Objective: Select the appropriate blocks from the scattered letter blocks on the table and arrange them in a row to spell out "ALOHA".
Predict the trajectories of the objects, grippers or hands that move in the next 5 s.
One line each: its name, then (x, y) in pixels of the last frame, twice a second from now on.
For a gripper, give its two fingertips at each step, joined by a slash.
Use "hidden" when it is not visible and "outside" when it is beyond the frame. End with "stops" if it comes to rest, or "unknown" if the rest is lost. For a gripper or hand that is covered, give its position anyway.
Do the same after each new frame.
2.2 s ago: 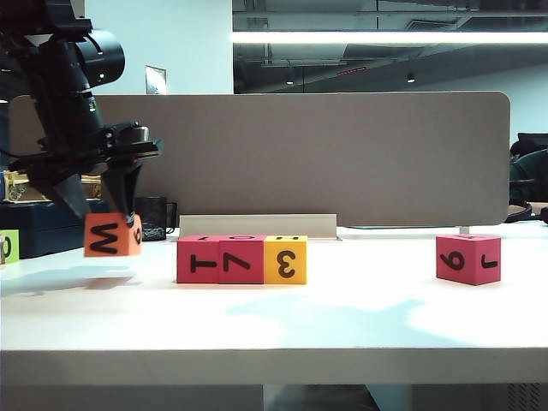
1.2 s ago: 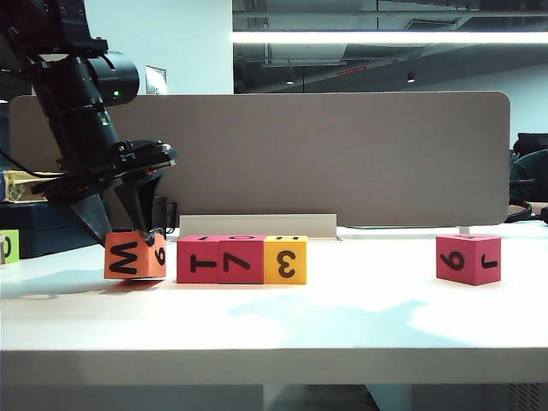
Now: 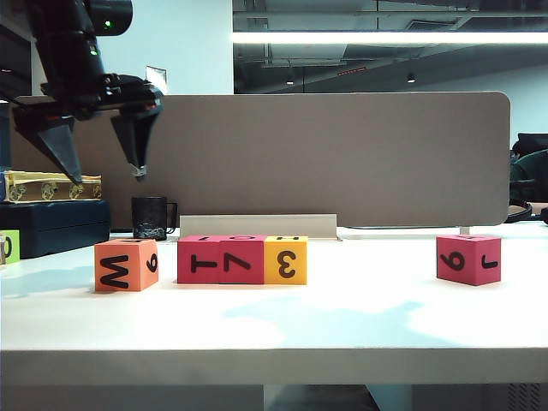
orange letter block: (126, 265) (126, 265) (126, 265) (126, 265) (118, 264) (106, 263) (91, 261) (90, 261) (90, 261) (99, 261) (116, 258)
robot's left gripper: (82, 183)/(140, 181) (151, 200)/(152, 200) (154, 230)/(155, 230) (155, 259)/(156, 259) (132, 260)/(133, 260) (106, 256)/(106, 256) (68, 253)/(69, 253) (34, 252)/(35, 252) (38, 243)/(39, 244) (66, 250)/(67, 250) (88, 249)/(89, 250)

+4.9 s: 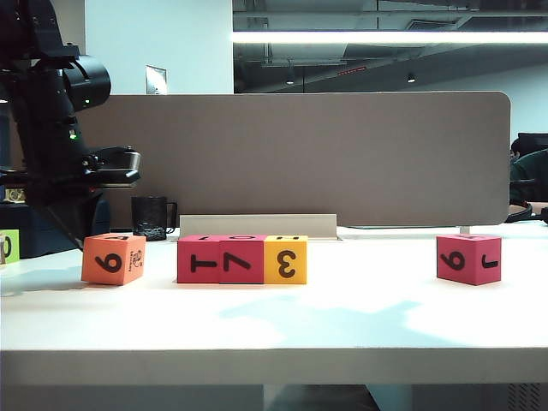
orange letter block: (114, 259) (132, 256) (141, 258) (153, 258) stops
red J block: (468, 259) (468, 259) (468, 259) (468, 259) (468, 259) (468, 259) (468, 259) (468, 259) (468, 259) (452, 260) (413, 259)
robot's left gripper: (85, 249)/(86, 250) (107, 248)/(107, 248) (102, 266)/(103, 266) (127, 261)/(128, 261) (131, 271)/(132, 271) (118, 151)/(119, 151) (193, 97)/(194, 96) (193, 60)/(194, 59) (185, 40)/(186, 39) (178, 25)/(179, 25) (176, 27)/(177, 26)
robot's right gripper: outside outside outside outside outside (390, 27)/(392, 27) (452, 181)/(497, 173) (446, 240)/(507, 227) (451, 255)/(512, 242) (433, 261)/(482, 259) (415, 258)/(448, 261)

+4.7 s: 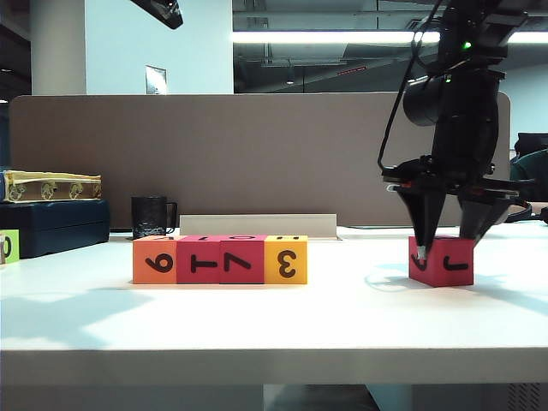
red J block: (441, 260) (399, 259) (368, 253) (352, 251) (353, 257) (354, 259) (354, 259) (354, 259) (349, 259) (338, 259) (331, 259)
robot's left gripper: (178, 26)/(179, 25) (176, 26)/(177, 26) (168, 31)/(169, 31) (167, 32)/(168, 31) (167, 32)/(168, 31) (168, 31)/(169, 31) (167, 31)/(168, 31) (172, 5)/(173, 5) outside stops
robot's right gripper: (422, 258)/(461, 261) (389, 257)/(422, 260) (335, 246)/(367, 251) (327, 244)/(374, 252) (310, 239)/(371, 254) (328, 246)/(388, 253) (334, 208)/(369, 212) (395, 239)/(397, 239) (384, 250)/(386, 250) (353, 249)/(355, 249) (371, 250)/(373, 250)

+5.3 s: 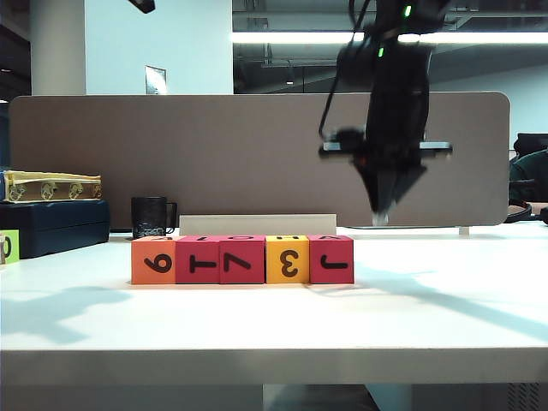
robot's left gripper: (148, 10)/(149, 10) (99, 50)/(100, 50) (72, 76)/(73, 76) outside outside outside outside outside outside stops
robot's right gripper: (378, 224)/(380, 224) (374, 102)/(376, 103) (368, 119)/(371, 120) (323, 120)/(326, 121) (330, 132)/(333, 133) (330, 131)/(333, 132) (330, 131)/(333, 132) (330, 131)/(333, 132) (330, 131)/(333, 132) (330, 132)/(333, 132) (366, 53)/(368, 53)

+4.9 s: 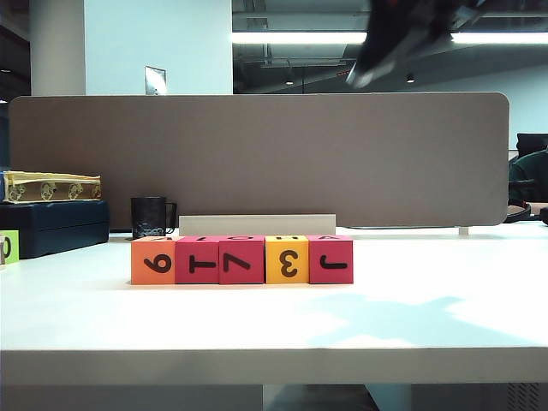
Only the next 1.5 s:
robot's right gripper: (355, 72)/(357, 72) outside outside outside

